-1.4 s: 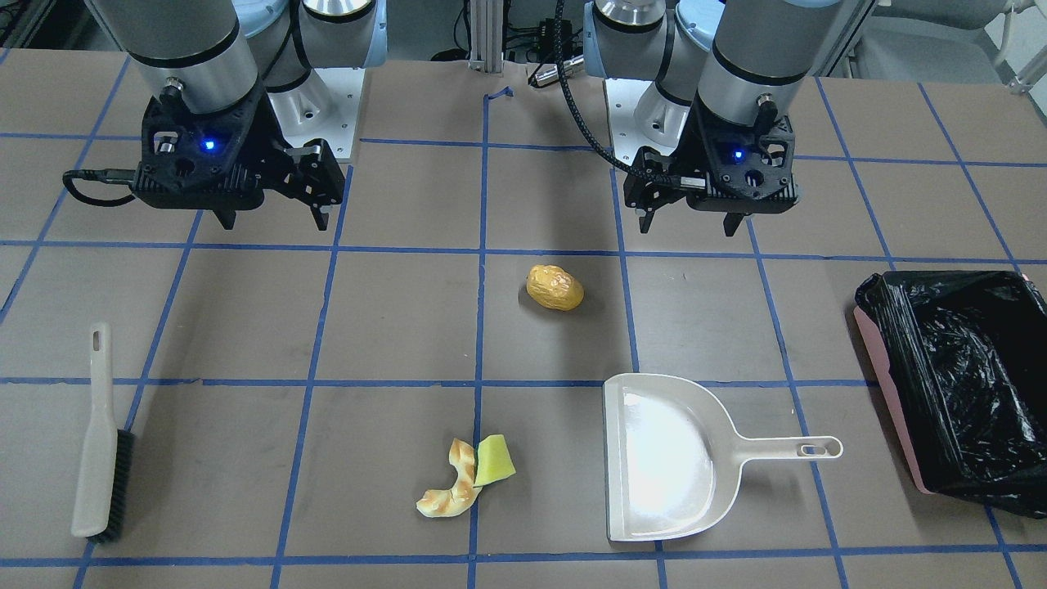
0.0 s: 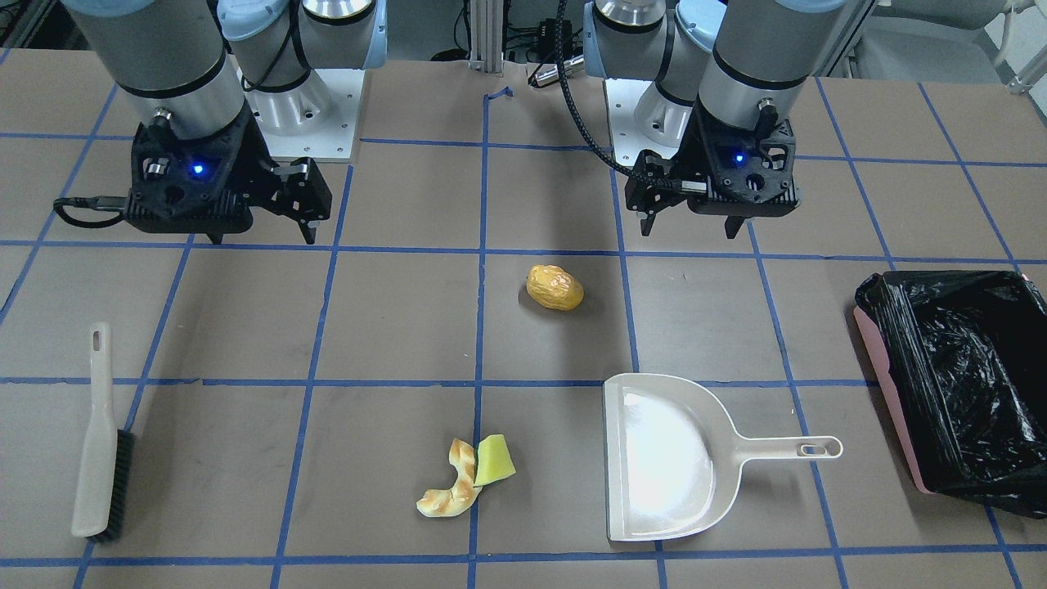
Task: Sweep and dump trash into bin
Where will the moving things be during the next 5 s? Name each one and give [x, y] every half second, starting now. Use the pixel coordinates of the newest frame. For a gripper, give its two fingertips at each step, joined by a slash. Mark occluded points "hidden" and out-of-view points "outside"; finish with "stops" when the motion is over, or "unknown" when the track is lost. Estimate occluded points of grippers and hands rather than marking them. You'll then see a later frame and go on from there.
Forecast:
white hand brush with black bristles: [101, 445] [101, 445] [101, 445] [101, 445] [107, 442] [119, 450] [148, 457] [289, 448] [397, 442] [465, 439] [515, 436]
yellow and green sponge: [494, 460] [494, 460] [494, 460] [494, 460] [494, 460] [494, 460] [494, 460] [494, 460] [507, 458] [538, 453] [571, 444]
curved croissant piece: [452, 484] [452, 484] [452, 484] [452, 484] [452, 484] [452, 484] [452, 484] [452, 484] [468, 483] [505, 481] [546, 478]
robot's left gripper: [723, 233]/[646, 231] [736, 252]/[658, 247] [783, 315]/[705, 295] [805, 355]/[735, 321] [820, 395]/[758, 349] [834, 435]/[784, 376] [826, 452]/[782, 389] [799, 489]/[779, 422] [785, 495]/[770, 429] [775, 484]/[758, 420] [773, 474]/[756, 416]
robot's right gripper: [311, 239]/[226, 239] [215, 292]/[129, 304] [135, 348]/[57, 372] [139, 365]/[74, 386] [126, 367]/[88, 378] [111, 370]/[91, 375] [165, 377]/[143, 380] [319, 369]/[299, 368] [421, 356]/[403, 356] [480, 354]/[463, 353] [555, 355]/[538, 355]

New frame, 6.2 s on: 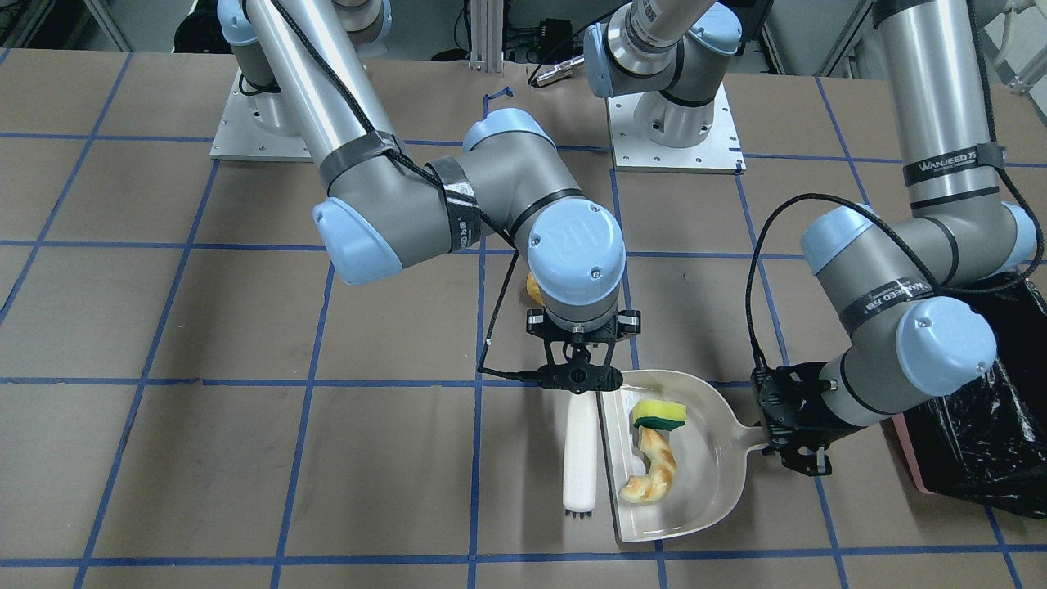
white hand brush with black bristles: [581, 432] [556, 385] [532, 337] [514, 298] [525, 293] [535, 288] [551, 287] [570, 289] [582, 290] [558, 290] [535, 290]
white plastic dustpan: [687, 452] [679, 400] [671, 347] [664, 306] stops
orange-yellow potato: [555, 288] [555, 288] [555, 288] [556, 288] [560, 289] [565, 289] [581, 290] [602, 292] [621, 293] [629, 296] [637, 298]
yellow and green sponge: [659, 416] [654, 369] [649, 323] [644, 286] [643, 285] [642, 283] [644, 283] [649, 283] [654, 284] [664, 287] [674, 290]
curved croissant piece: [651, 470] [645, 419] [638, 368] [633, 327] [630, 325] [627, 323] [628, 323] [631, 325] [634, 326] [642, 332] [650, 337]
robot's left gripper: [766, 448]/[760, 426] [766, 390]/[761, 370] [755, 330]/[751, 311] [732, 306]/[730, 288] stops
robot's right gripper: [592, 337]/[573, 337] [513, 295]/[494, 293] [494, 248]/[476, 247] [526, 222]/[509, 221] [534, 219]/[518, 218] [548, 214]/[533, 213] [558, 214]/[542, 211] [568, 213]/[554, 210] [613, 223]/[598, 222] [627, 222]/[611, 222] [567, 218]/[551, 216]

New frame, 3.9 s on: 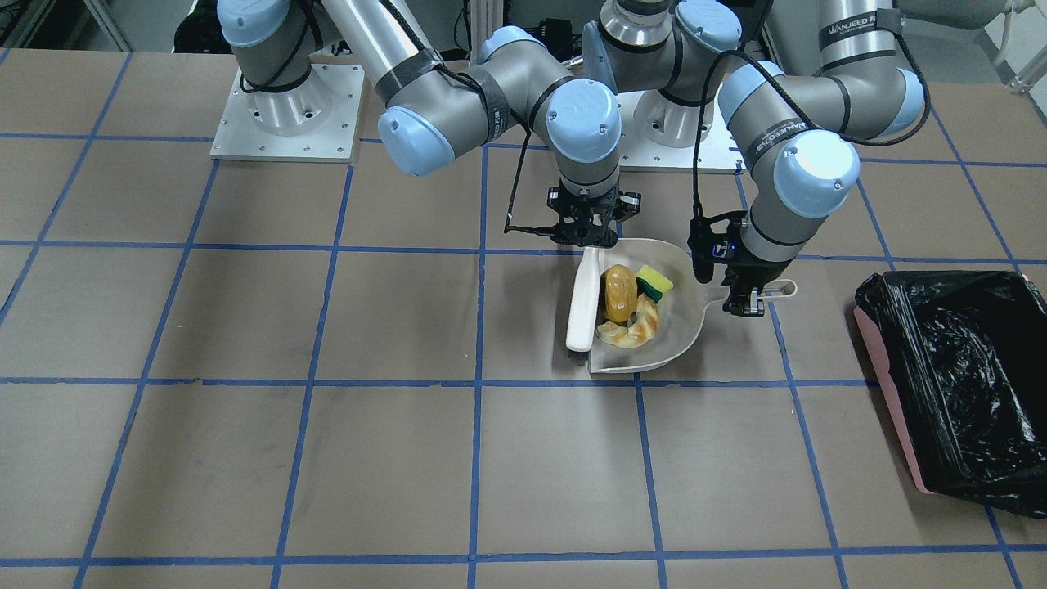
white hand brush with black bristles: [586, 290] [562, 290] [539, 290] [486, 316] [422, 354] [395, 366] [337, 392] [264, 425] [177, 426] [119, 429] [121, 434]
white plastic dustpan: [658, 303] [658, 303] [658, 304] [655, 307] [671, 313] [726, 320] [825, 312] [944, 298] [1006, 279] [1045, 270] [1045, 280]
orange-yellow potato: [620, 293] [628, 295] [636, 298] [637, 302] [655, 307] [712, 315] [814, 306] [938, 290] [1003, 278] [1029, 291] [975, 356]
yellow and green sponge: [653, 283] [662, 286] [672, 290] [675, 294] [692, 298] [747, 299] [839, 282] [949, 257] hidden hidden hidden
curved croissant piece: [633, 326] [641, 331] [649, 336] [651, 341] [672, 348] [734, 357] [846, 348] [978, 330] hidden hidden hidden
robot's left gripper: [727, 307]/[725, 289] [727, 307]/[725, 289] [728, 308]/[726, 290] [724, 309]/[722, 291] [733, 315]/[729, 297] [811, 310]/[802, 291] [927, 281]/[912, 262] [1037, 236]/[1017, 221] outside outside outside
robot's right gripper: [605, 222]/[589, 220] [634, 221]/[619, 221] [578, 218]/[562, 217] [503, 241]/[485, 239] [444, 270]/[425, 269] [413, 280]/[395, 280] [341, 316]/[322, 316] [258, 353]/[238, 353] [158, 354]/[138, 353] [140, 358]/[121, 358] [146, 357]/[126, 358]

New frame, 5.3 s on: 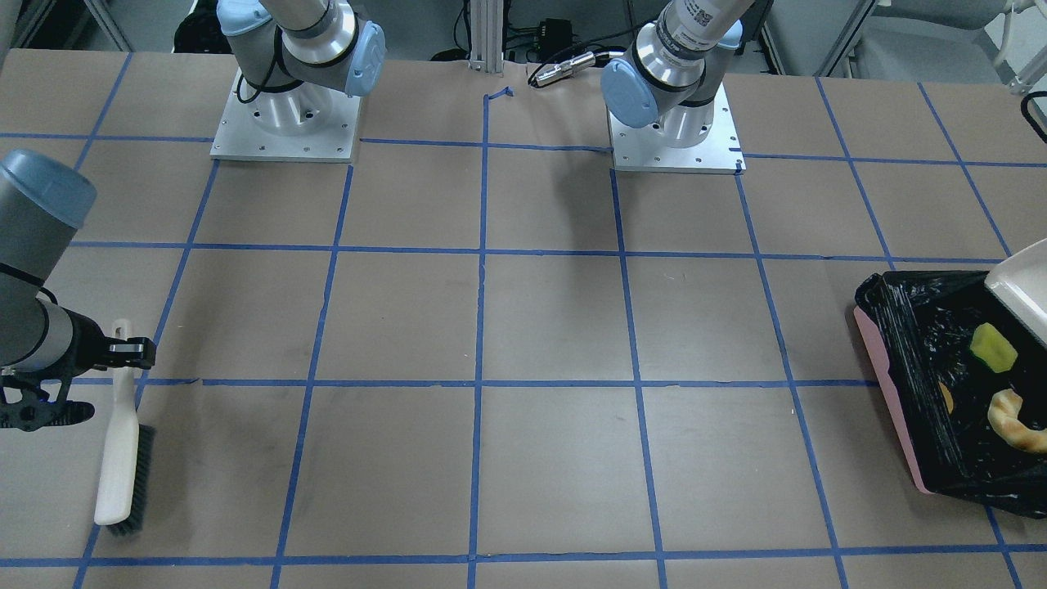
white hand brush with black bristles: [123, 437] [136, 431] [138, 430] [139, 429] [138, 429] [126, 427] [115, 426] [112, 423] [116, 418] [123, 414] [131, 409]
white plastic dustpan: [1044, 286] [1035, 319] [963, 340] [882, 361] [805, 381] [765, 396] [726, 411] [699, 424] [682, 436] [677, 447] [673, 458]
robot's left gripper: outside outside outside [994, 353]/[978, 330] [908, 379]/[898, 356] [847, 399]/[840, 376] [804, 430]/[800, 406] [791, 442]/[788, 419] [769, 450]/[766, 427] [772, 462]/[767, 439] [764, 473]/[759, 450]
robot's right gripper: [144, 362]/[117, 363] [157, 364]/[87, 366] [158, 363]/[87, 371] [160, 356]/[92, 375] [152, 354]/[89, 376] [138, 352]/[84, 369] [121, 355]/[114, 356] [135, 349]/[129, 349] [142, 345]/[136, 345] [163, 338]/[157, 338] [175, 339]/[161, 339]

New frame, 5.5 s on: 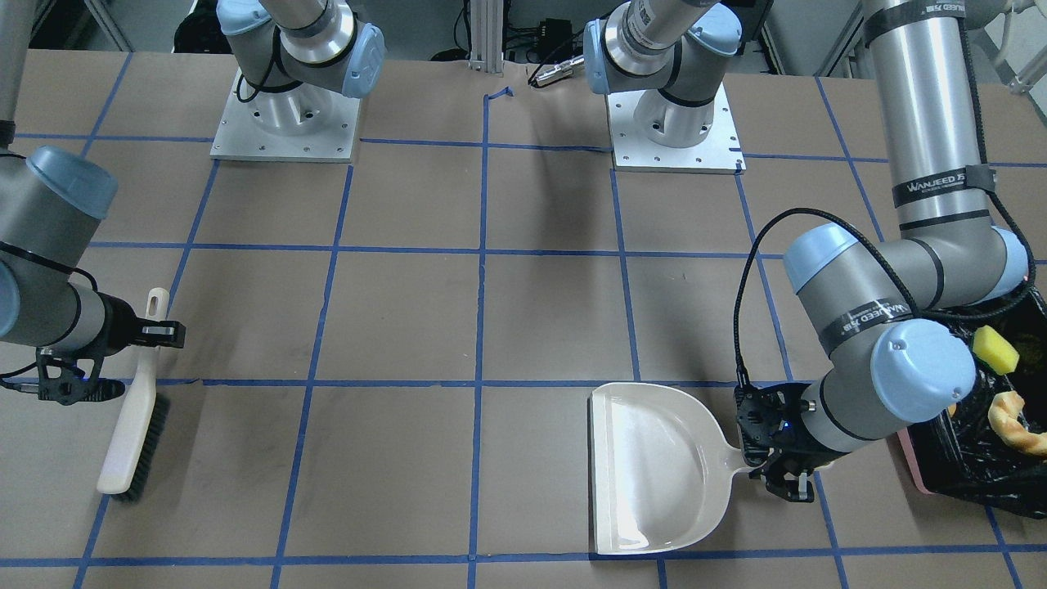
robot's left gripper: [753, 473]/[749, 450] [747, 473]/[742, 440] [752, 472]/[742, 426] [744, 429]/[728, 376] [730, 345]/[685, 295] [755, 248]/[681, 220] [761, 210]/[680, 195] [755, 194]/[676, 183] [754, 200]/[675, 189] stops
robot's right gripper: [183, 341]/[154, 341] [183, 350]/[124, 349] [151, 281]/[78, 281] [192, 200]/[110, 198] [281, 196]/[198, 193] [292, 201]/[206, 197] stops

